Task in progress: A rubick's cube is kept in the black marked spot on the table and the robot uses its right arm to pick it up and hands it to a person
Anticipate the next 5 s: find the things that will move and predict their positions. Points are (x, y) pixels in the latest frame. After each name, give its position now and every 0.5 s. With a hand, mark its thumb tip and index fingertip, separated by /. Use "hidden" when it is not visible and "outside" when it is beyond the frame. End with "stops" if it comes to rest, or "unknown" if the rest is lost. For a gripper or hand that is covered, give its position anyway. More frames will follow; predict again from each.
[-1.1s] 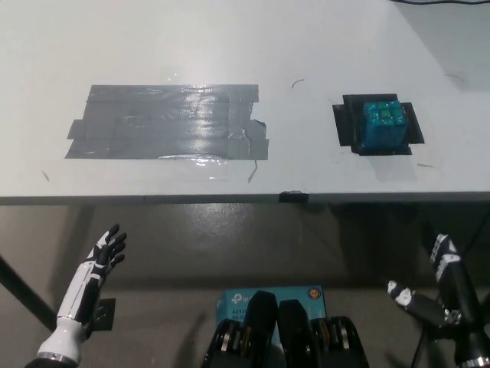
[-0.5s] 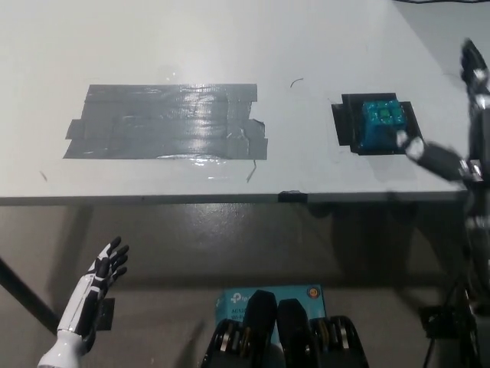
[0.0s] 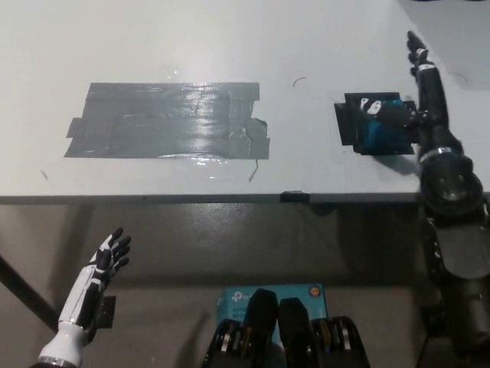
teal Rubik's cube: (383, 126) (383, 126) (385, 120) (383, 120) (386, 99) (399, 34) hidden hidden (318, 9) (309, 37) hidden
left robot hand: (106, 250)/(121, 228) (107, 246)/(121, 224) (107, 242)/(121, 220) (107, 236)/(122, 213) (107, 230)/(122, 208) (107, 228)/(122, 207) (108, 225)/(123, 203) (109, 220)/(124, 198) (115, 214)/(130, 191) (117, 210)/(131, 186) (117, 218)/(131, 195)
right robot hand: (361, 102)/(410, 31) (355, 132)/(397, 74) (361, 121)/(390, 86) (360, 117)/(394, 81) (362, 94)/(408, 51) (368, 31)/(428, 14) (347, 1)/(408, 0) (308, 0)/(360, 0) (294, 18)/(328, 0) (287, 62)/(314, 2) (286, 58)/(327, 0)
human hand: outside outside outside outside outside (302, 37)/(320, 81) (286, 44)/(309, 89) (261, 56)/(292, 102) (287, 40)/(300, 52) (289, 23)/(279, 61) outside

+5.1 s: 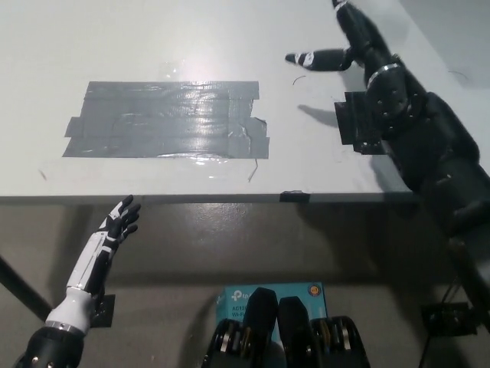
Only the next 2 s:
left robot hand: (117, 220)/(131, 196) (117, 222)/(132, 201) (117, 236)/(132, 215) (117, 248)/(132, 228) (118, 250)/(133, 229)
right robot hand: (286, 57)/(329, 0) (302, 117)/(336, 37) (351, 225)/(393, 149) (392, 283)/(429, 205) (396, 293)/(432, 232)

